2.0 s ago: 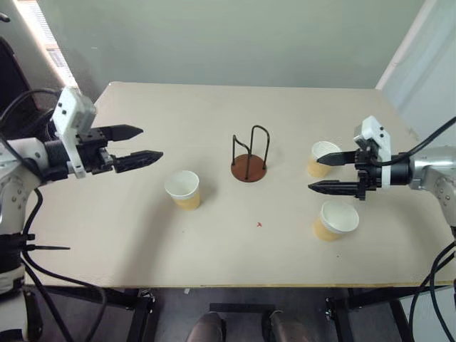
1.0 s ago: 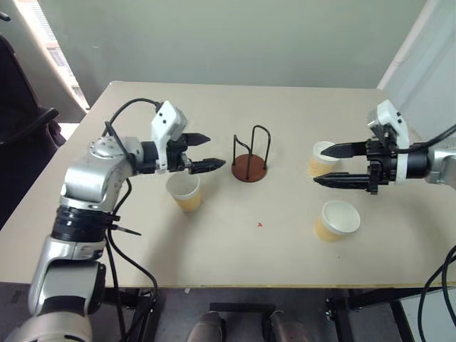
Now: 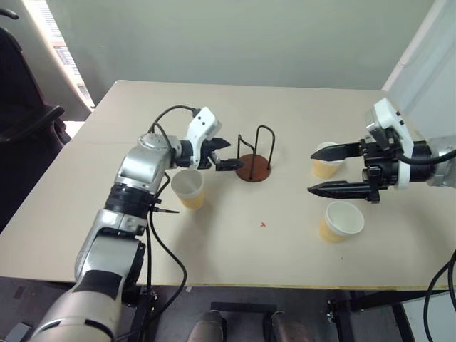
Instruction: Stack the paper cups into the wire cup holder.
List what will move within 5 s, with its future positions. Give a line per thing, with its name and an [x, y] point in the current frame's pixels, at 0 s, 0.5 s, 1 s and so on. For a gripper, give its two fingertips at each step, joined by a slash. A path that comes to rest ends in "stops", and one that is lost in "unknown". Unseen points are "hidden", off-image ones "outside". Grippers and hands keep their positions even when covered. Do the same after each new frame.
wire cup holder with wooden base: [254, 158] [256, 158] [256, 158] [259, 157] [265, 168] [268, 195] [271, 204] [271, 204] [271, 204] stops
left gripper: [231, 145]/[244, 164] [243, 148]/[256, 167] [256, 151]/[266, 172] [259, 154]/[261, 158] [263, 165]/[264, 169] [264, 193]/[265, 196] [269, 203]/[269, 207] [261, 194]/[262, 220] [234, 169]/[237, 199] [206, 141]/[214, 170] [205, 143]/[214, 171]
right gripper: [311, 157]/[307, 189] [311, 156]/[306, 189] [311, 157]/[307, 190] [314, 157]/[309, 188] [318, 160]/[313, 193] [325, 168]/[322, 202] [326, 169]/[323, 204] [321, 165]/[318, 200] [322, 158]/[317, 190] [326, 145]/[321, 174] [323, 151]/[320, 171]

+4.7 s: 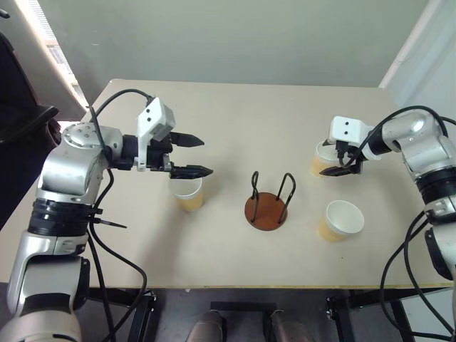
yellow and white paper cup: [327, 160] [326, 160] [315, 148] [292, 144] [275, 174] [265, 192] stops
left gripper: [204, 143]/[213, 171] [206, 144]/[214, 171] [207, 145]/[215, 174] [210, 149]/[216, 178] [213, 150]/[219, 180] [207, 147]/[214, 177] [196, 152]/[201, 184] [190, 158]/[192, 192] [183, 168]/[182, 201] [182, 178]/[182, 204] [184, 185]/[186, 200]
right gripper: [322, 145]/[319, 172] [323, 156]/[321, 169] [316, 151]/[314, 157] [298, 148]/[295, 157] [285, 173]/[285, 184] [277, 160]/[282, 187] [290, 152]/[292, 186] [301, 157]/[303, 188] [298, 156]/[302, 187] [295, 155]/[300, 188] [294, 155]/[299, 189]

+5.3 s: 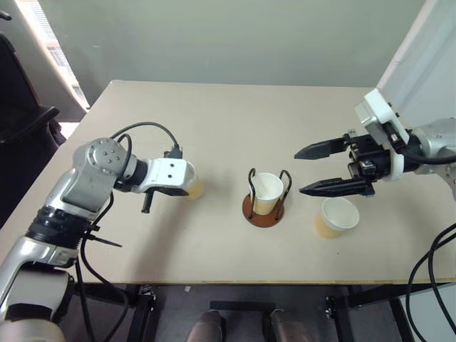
yellow and white paper cup: [184, 180] [238, 125] [263, 152] [269, 168] [273, 184] [272, 189] stops
yellow and white paper cup: [337, 217] [339, 218] [339, 218] [342, 219] [342, 219] [342, 219] [342, 218] [340, 208] [330, 172] [289, 159] [282, 169]
left gripper: [187, 190]/[189, 194] [238, 140]/[239, 144] [260, 164]/[261, 168] [269, 171]/[268, 181] [280, 168]/[270, 191] [262, 128]/[257, 162] [241, 141]/[237, 178] [231, 145]/[228, 181] [212, 146]/[209, 181] [212, 147]/[209, 181] [209, 142]/[209, 176]
right gripper: [294, 157]/[299, 190] [304, 161]/[310, 196] [334, 143]/[335, 176] [337, 144]/[336, 177] [338, 149]/[336, 181] [346, 192]/[346, 226] [341, 211]/[343, 243] [338, 210]/[337, 224] [333, 183]/[328, 187] [294, 167]/[290, 175] [285, 156]/[285, 172]

